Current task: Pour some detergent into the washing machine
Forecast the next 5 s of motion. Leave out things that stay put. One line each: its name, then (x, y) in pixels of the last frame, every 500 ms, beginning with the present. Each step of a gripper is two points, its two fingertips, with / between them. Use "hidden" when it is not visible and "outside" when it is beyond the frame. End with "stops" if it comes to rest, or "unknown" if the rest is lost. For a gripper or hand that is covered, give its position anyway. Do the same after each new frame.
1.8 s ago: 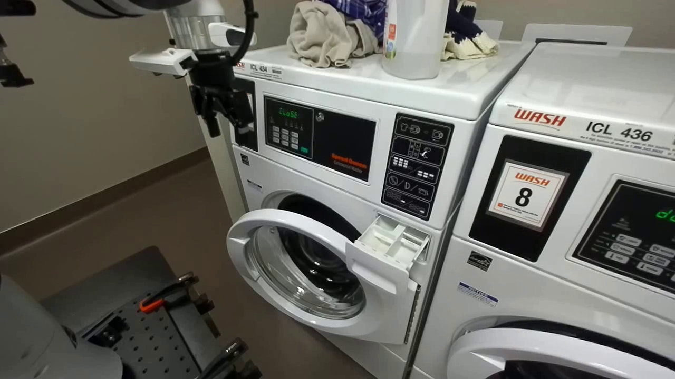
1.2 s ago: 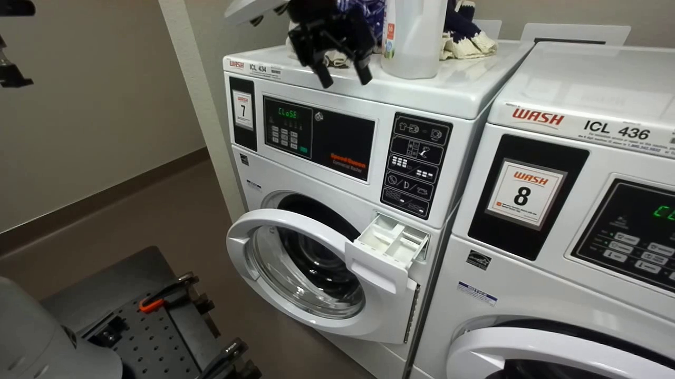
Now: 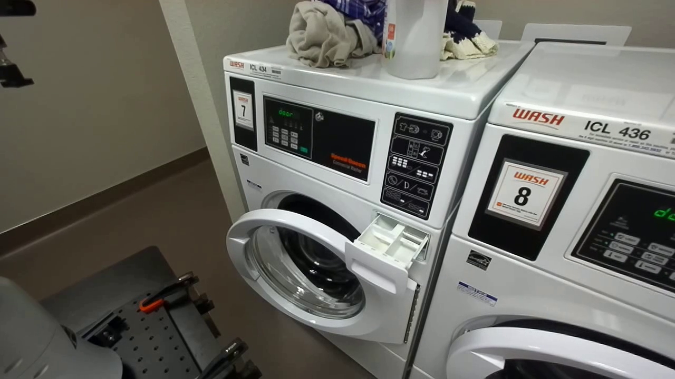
white detergent bottle: (415, 19) (416, 18) (418, 17) (417, 15) (415, 12) (414, 9) (413, 6) (410, 3) (404, 4) (390, 5) (372, 12)
gripper: outside outside outside/(437, 3) outside outside/(441, 1) outside outside outside outside outside outside

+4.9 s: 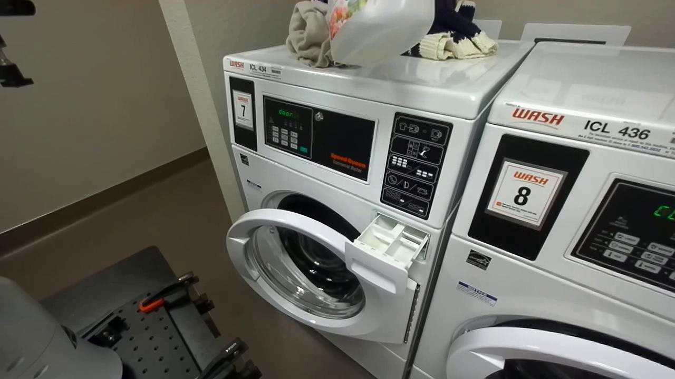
white detergent bottle: (380, 5) (353, 29) (332, 58) (352, 112) (371, 156) (382, 182) (408, 208) (470, 234) (530, 218) (549, 165) (564, 137)
gripper: outside outside (379, 1)/(359, 9) (403, 66)/(382, 72) (425, 121)/(404, 124) (437, 135)/(414, 139) (454, 139)/(427, 146) (512, 138)/(481, 150) (530, 117)/(508, 130) (530, 88)/(517, 99) (543, 68)/(533, 79)

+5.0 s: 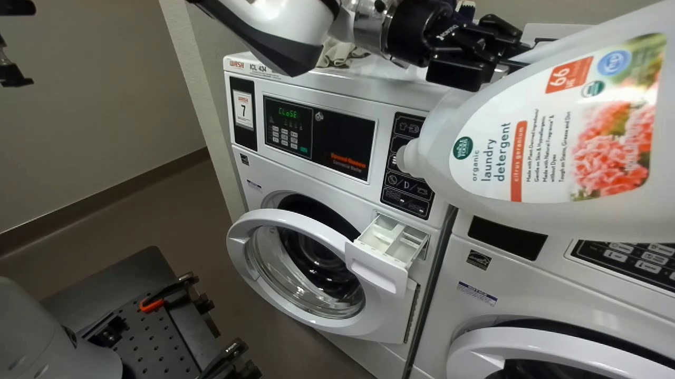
white detergent bottle: (564, 137) (564, 144) (559, 163) (556, 183) (549, 198) (545, 202) (547, 196) (537, 176) (503, 152) (459, 125) (416, 97)
gripper: (543, 68)/(533, 79) (542, 72)/(534, 82) (530, 100)/(522, 110) (530, 114)/(522, 126) (521, 128)/(514, 141) (521, 129)/(513, 142) (523, 122)/(515, 135) (525, 98)/(514, 112) (509, 81)/(490, 97) (483, 71)/(461, 87) (459, 41)/(438, 53)

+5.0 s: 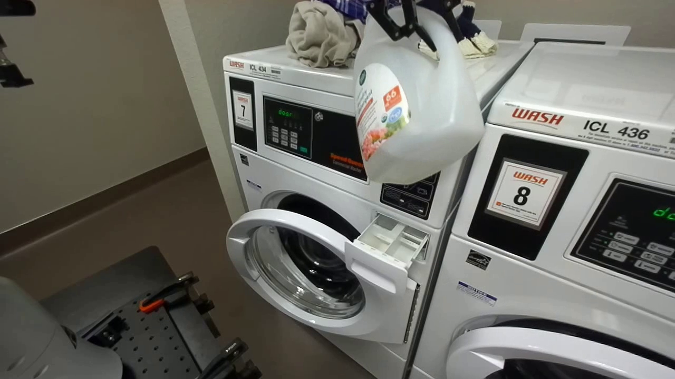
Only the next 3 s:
white detergent bottle: (416, 97) (396, 41) (394, 19) (415, 6) (430, 3) (428, 9) (424, 9)
gripper: (459, 41)/(438, 53) outside outside outside outside outside outside

